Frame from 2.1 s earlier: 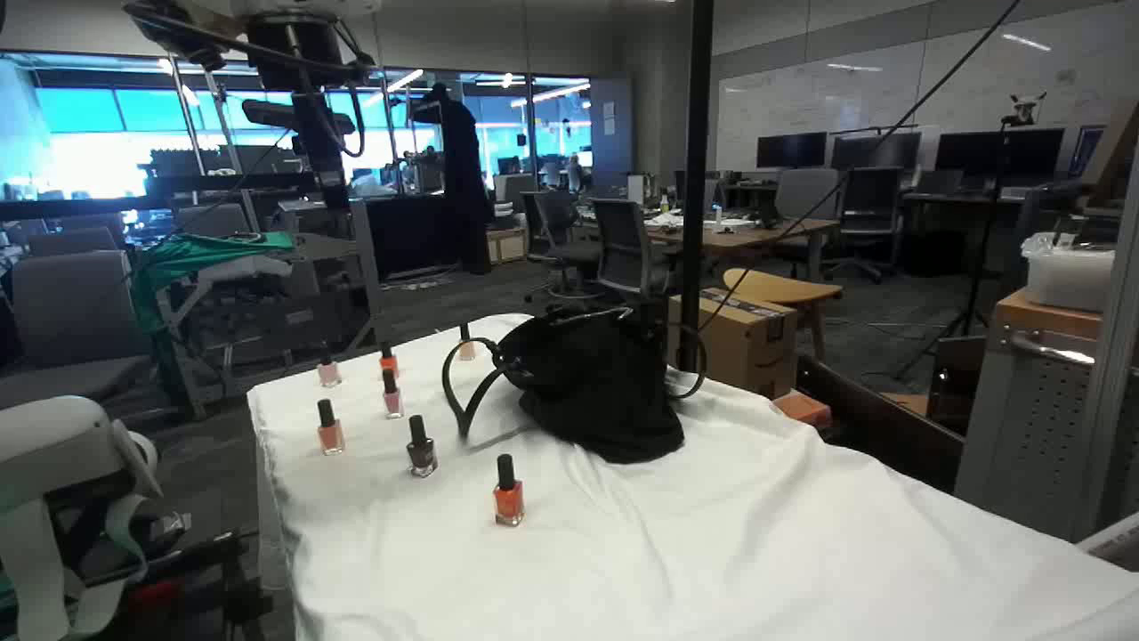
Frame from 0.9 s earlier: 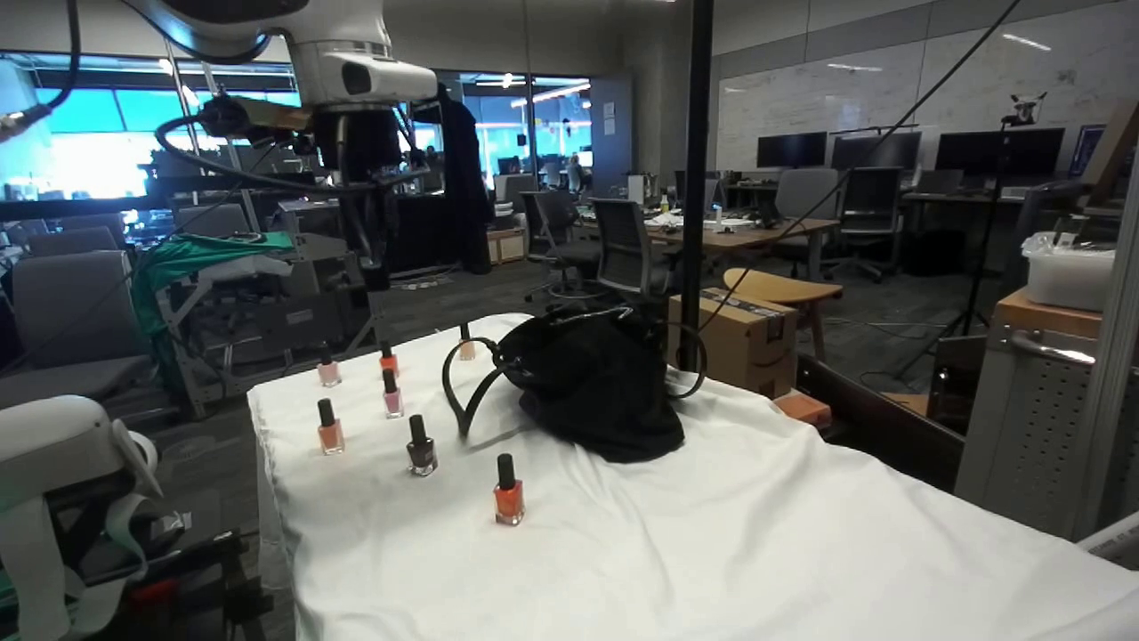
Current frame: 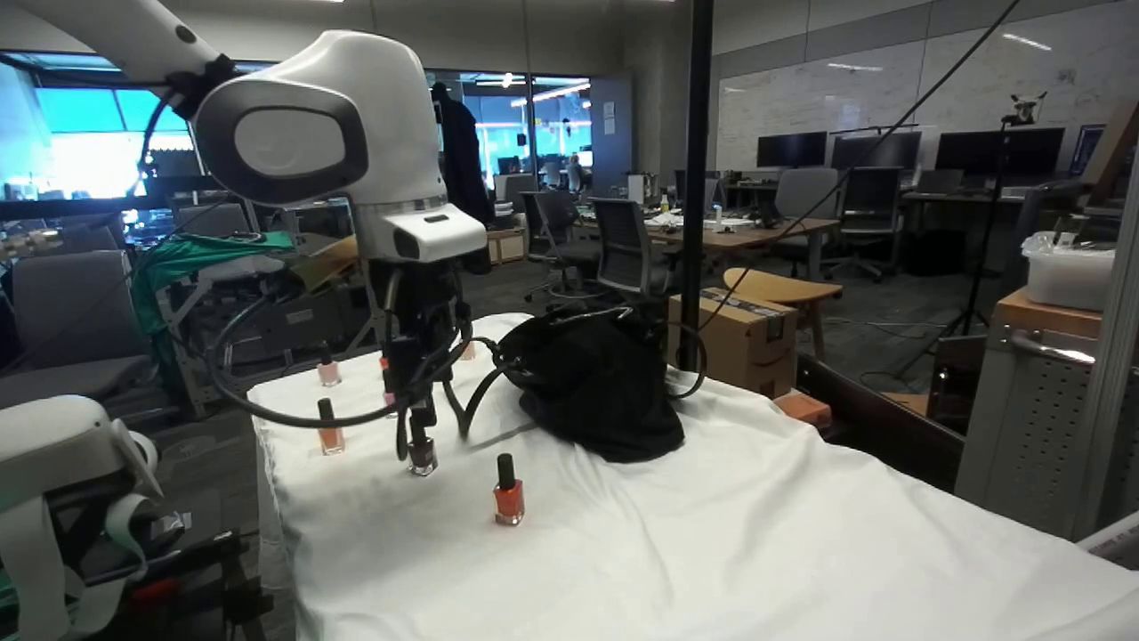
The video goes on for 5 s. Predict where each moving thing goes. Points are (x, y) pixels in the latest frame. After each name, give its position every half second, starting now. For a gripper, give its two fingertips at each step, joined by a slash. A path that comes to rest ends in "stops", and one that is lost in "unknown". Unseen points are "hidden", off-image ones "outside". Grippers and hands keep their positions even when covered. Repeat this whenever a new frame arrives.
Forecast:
gripper: (428, 422)/(443, 381) (444, 479)/(459, 431) (443, 508)/(458, 458) (468, 505)/(480, 456) (477, 525)/(491, 473) (471, 538)/(489, 485) (488, 521)/(504, 469) (495, 521)/(511, 468) (497, 530)/(514, 476) (506, 528)/(521, 474) (499, 525)/(506, 493)

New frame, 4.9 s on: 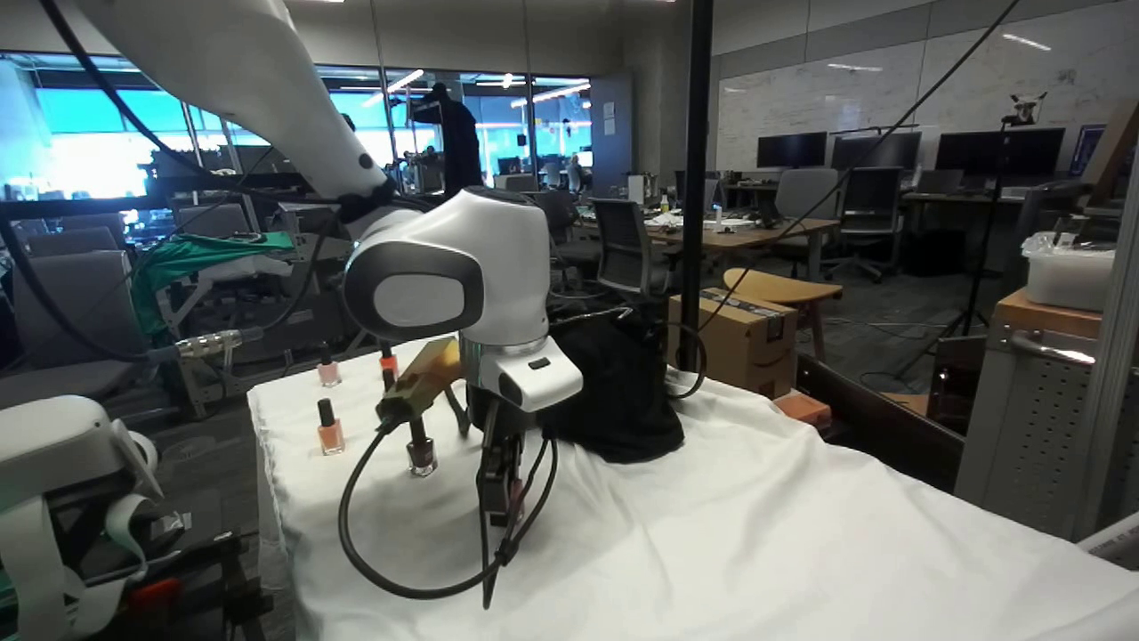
red-orange nail polish bottle: (509, 493) (487, 490) (488, 420) (491, 346) (502, 296) (536, 310) (557, 319) hidden hidden hidden hidden
gripper: (501, 526)/(510, 490) (475, 524)/(482, 501) (471, 461)/(473, 445) (488, 343)/(485, 338) (508, 311)/(501, 310) (552, 319)/(544, 319) (585, 324)/(572, 323) (559, 313)/(539, 311) (474, 289)/(457, 285) (413, 333)/(389, 327) (392, 393)/(348, 384)

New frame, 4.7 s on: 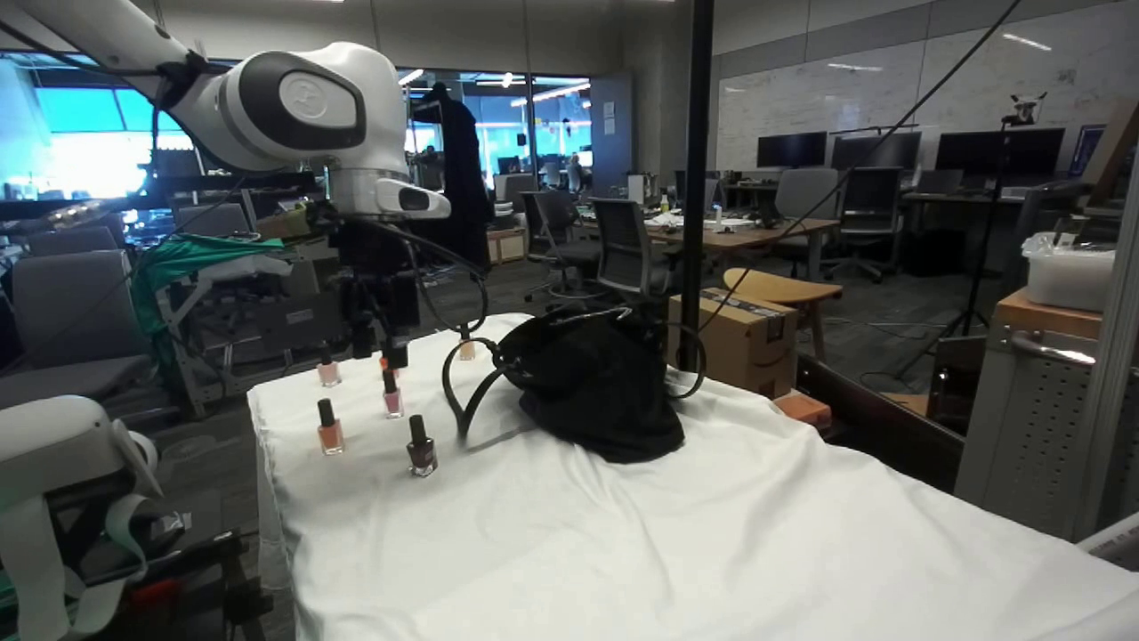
dark purple nail polish bottle: (420, 449) (420, 449) (420, 449) (420, 449) (420, 449) (418, 449) (416, 449) (417, 443) (427, 389) (466, 331) (507, 299)
gripper: (400, 366)/(366, 358) (392, 406)/(343, 398) (412, 424)/(361, 415) (427, 440)/(377, 430) (438, 453)/(389, 442) (441, 459)/(393, 448) (434, 463)/(402, 455) (432, 461)/(410, 457) (439, 410)/(419, 407) (472, 327)/(455, 329) (543, 311)/(527, 314)

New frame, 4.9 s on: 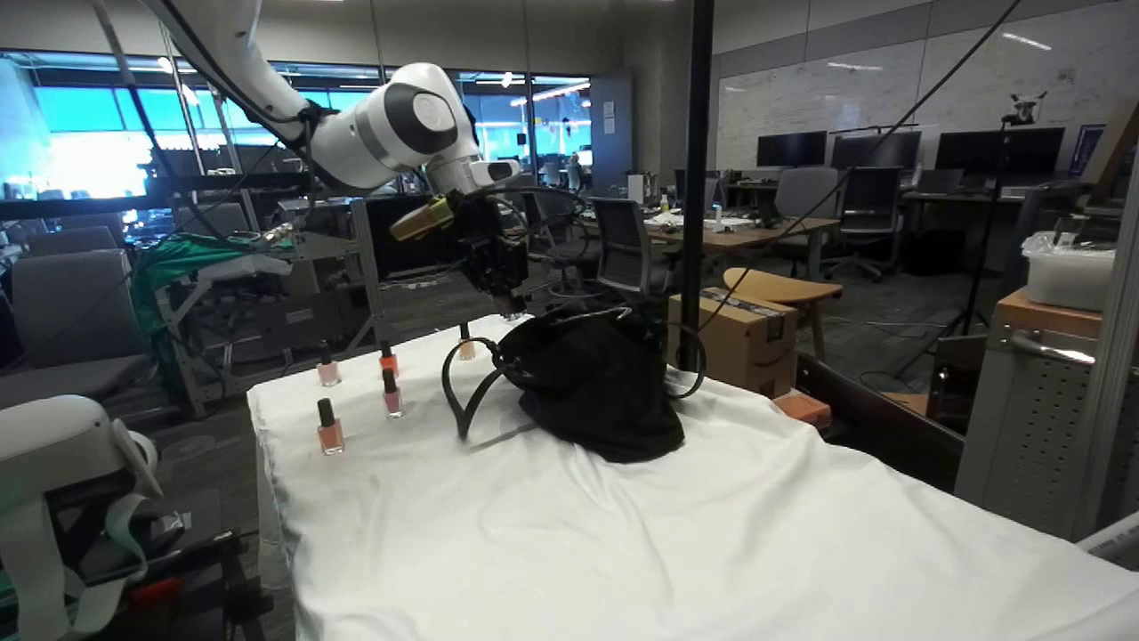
gripper: (523, 309)/(507, 313) (587, 322)/(571, 325) (618, 331)/(596, 334) (616, 316)/(581, 321) (554, 301)/(521, 303) (461, 321)/(434, 316) (388, 371)/(370, 356) (369, 406)/(353, 385) (362, 431)/(349, 407) (360, 451)/(345, 425) (361, 463)/(344, 435)

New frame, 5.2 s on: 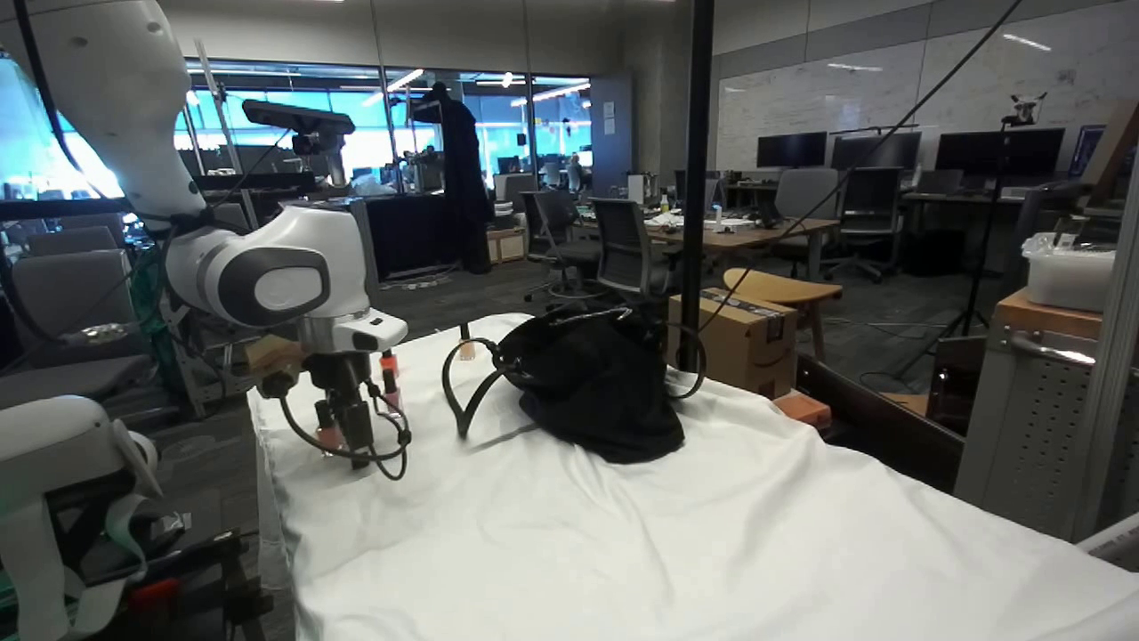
peach nail polish bottle: (329, 429) (329, 429) (329, 429) (329, 429) (329, 429) (329, 430) (329, 432) (336, 424) (404, 356) (497, 305) (569, 307)
gripper: (362, 463)/(344, 435) (365, 445)/(345, 420) (348, 445)/(329, 421) (343, 447)/(320, 424) (345, 448)/(321, 425) (344, 449)/(324, 431) (342, 447)/(331, 437) (346, 446)/(335, 436) (411, 373)/(399, 369) (520, 310)/(508, 311) (598, 316)/(584, 318)

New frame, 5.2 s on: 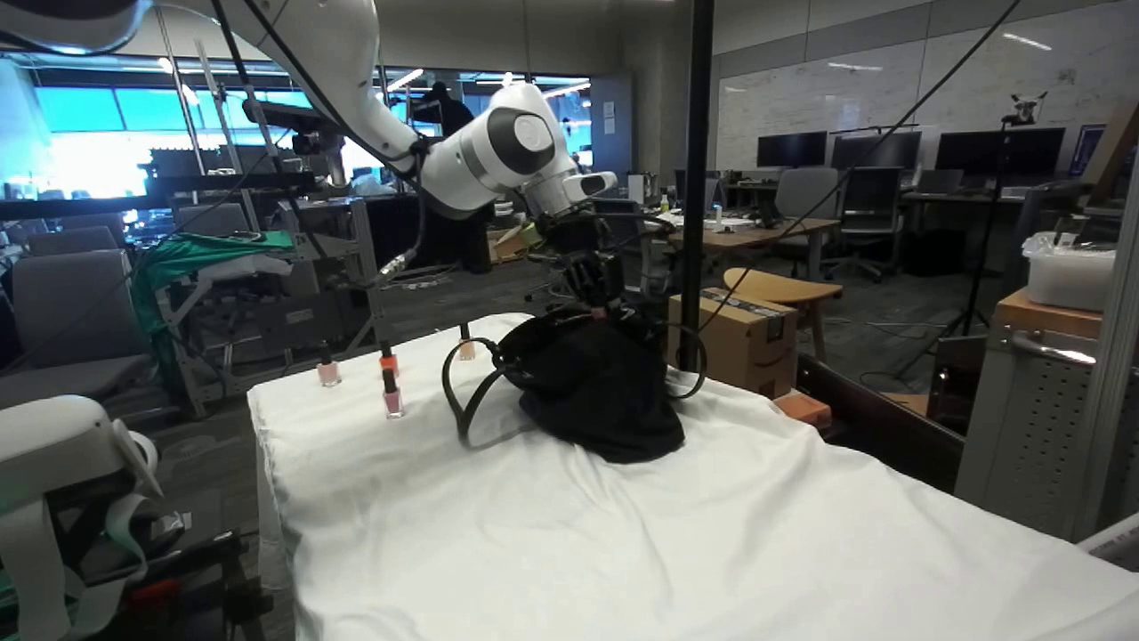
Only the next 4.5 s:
gripper: (619, 321)/(604, 322) (629, 319)/(599, 322) (556, 314)/(530, 315) (446, 332)/(429, 329) (396, 368)/(385, 357) (385, 389)/(378, 370) (390, 406)/(385, 383) (401, 415)/(392, 391) stops

